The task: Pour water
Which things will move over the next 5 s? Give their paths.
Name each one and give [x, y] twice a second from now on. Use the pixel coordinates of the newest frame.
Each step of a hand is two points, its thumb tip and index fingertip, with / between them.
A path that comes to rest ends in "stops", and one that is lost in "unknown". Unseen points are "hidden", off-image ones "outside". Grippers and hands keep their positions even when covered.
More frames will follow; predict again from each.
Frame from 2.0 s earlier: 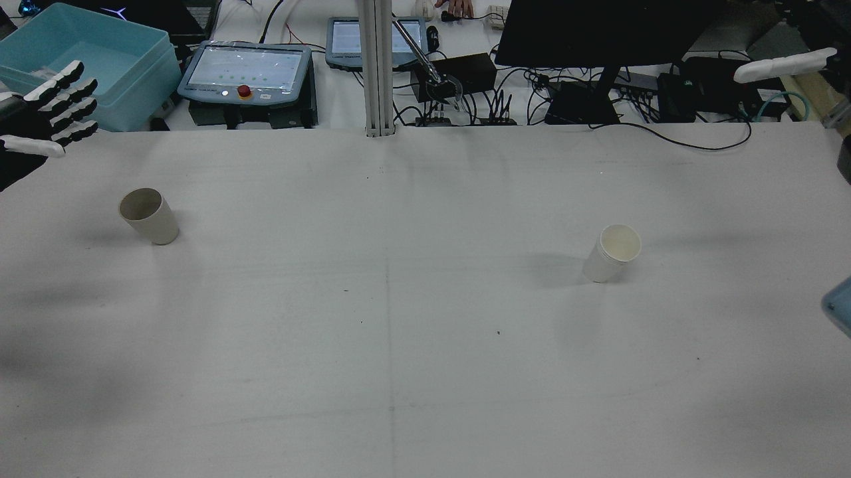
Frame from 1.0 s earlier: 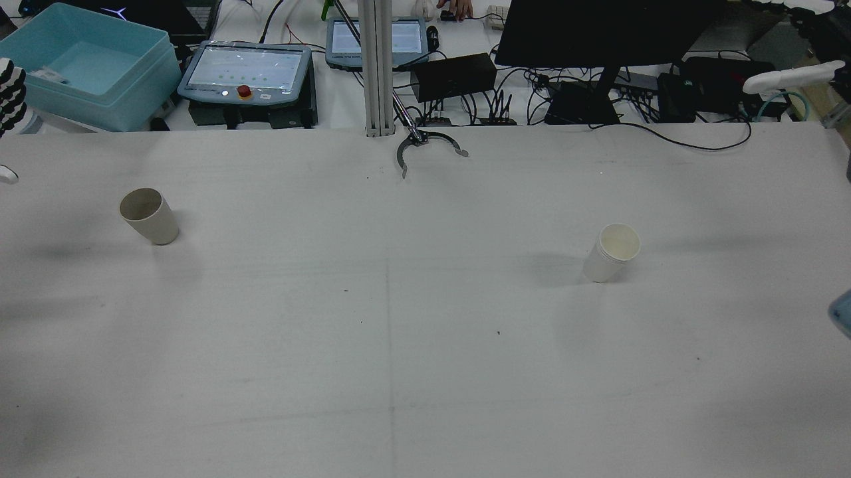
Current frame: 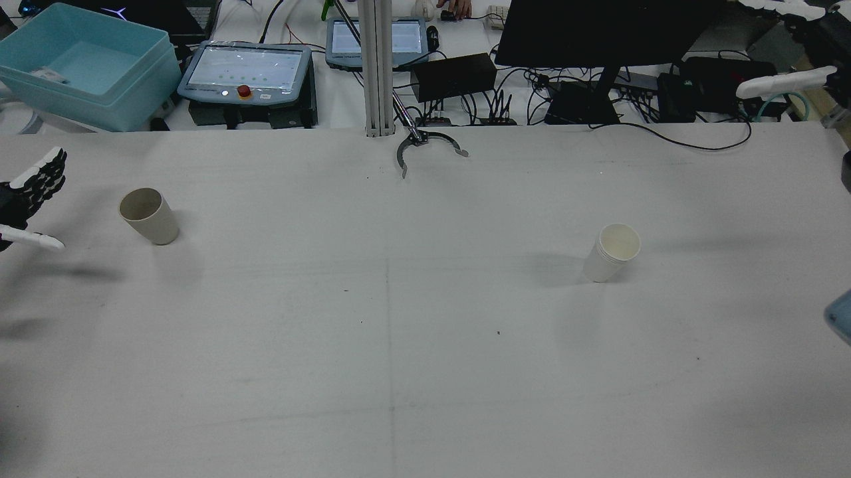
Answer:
beige paper cup: [149, 216] [149, 216] [149, 216] [149, 216] [149, 216] [151, 214] [149, 215] [146, 214] [142, 205] [139, 189] [128, 178]
left robot hand: [62, 246]/[61, 149] [83, 254]/[82, 157] [129, 270]/[130, 172] [145, 265]/[146, 171] [154, 254]/[150, 163] [161, 248]/[156, 158] [161, 248]/[154, 166] [168, 232]/[165, 191] [167, 214]/[159, 175] [164, 197]/[157, 158] [153, 185]/[143, 146]
right robot hand: [738, 92]/[730, 0] [731, 99]/[726, 5] [725, 102]/[720, 9] [724, 103]/[718, 10] [721, 105]/[716, 13] [717, 107]/[712, 17] [714, 110]/[708, 21] [715, 111]/[708, 23] [698, 121]/[692, 39] [673, 150]/[671, 75] [657, 199]/[661, 124]

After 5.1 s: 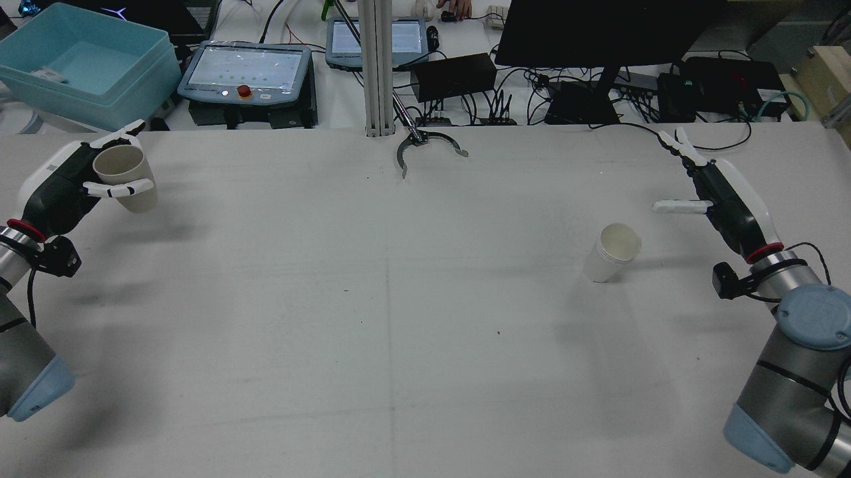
beige paper cup: [126, 177] [124, 170] [112, 162] [105, 165] [100, 167] [94, 171] [94, 173] [124, 176] [221, 185] [319, 194] [362, 211]
white paper cup: [613, 252] [613, 252] [613, 252] [612, 252] [610, 251] [604, 250] [588, 246] [595, 221] [602, 161] [610, 101] [559, 96]
left robot hand: [152, 183]/[141, 143] [150, 175]/[140, 135] [139, 168]/[129, 128] [131, 170]/[122, 130] [127, 173]/[117, 133] [122, 177]/[112, 137] [121, 178]/[112, 138] [151, 182]/[143, 143] [247, 196]/[241, 152] [342, 210]/[338, 162] [384, 229]/[380, 179]
right robot hand: [654, 207]/[660, 133] [664, 238]/[667, 172] [633, 267]/[646, 198] [618, 270]/[634, 201] [596, 269]/[614, 201] [579, 267]/[592, 209] [562, 256]/[567, 229] [567, 228]/[578, 201] [568, 177]/[587, 135] [570, 125]/[596, 69] [522, 128]/[543, 60]

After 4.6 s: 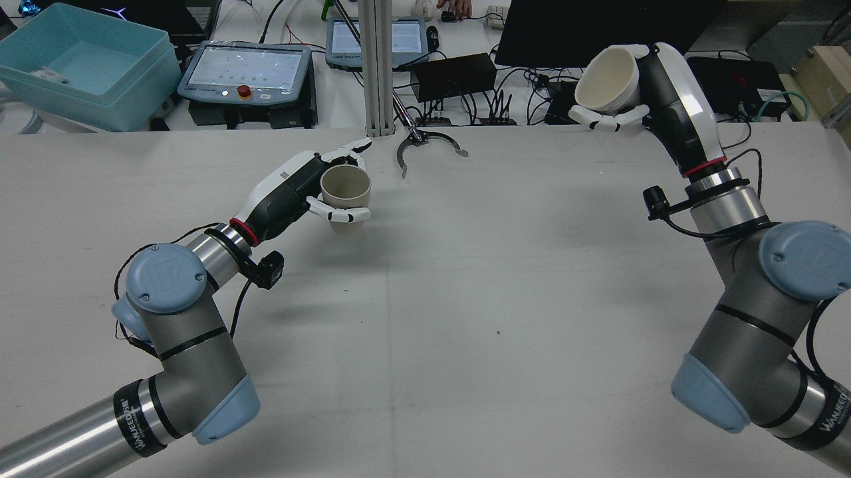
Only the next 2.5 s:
beige paper cup: [346, 197] [369, 216] [382, 226] [355, 192] [329, 158] [315, 141]
white paper cup: [612, 85] [539, 100] [490, 108] [543, 83] [596, 58] [624, 45]
left robot hand: [368, 214]/[364, 165] [390, 234]/[386, 184] [403, 244]/[399, 194] [378, 209]/[374, 158] [352, 174]/[349, 122] [339, 155]/[336, 104]
right robot hand: [570, 112]/[598, 52] [504, 134]/[522, 64] [460, 147]/[471, 69] [509, 117]/[528, 46] [557, 87]/[585, 23] [582, 72]/[614, 11]

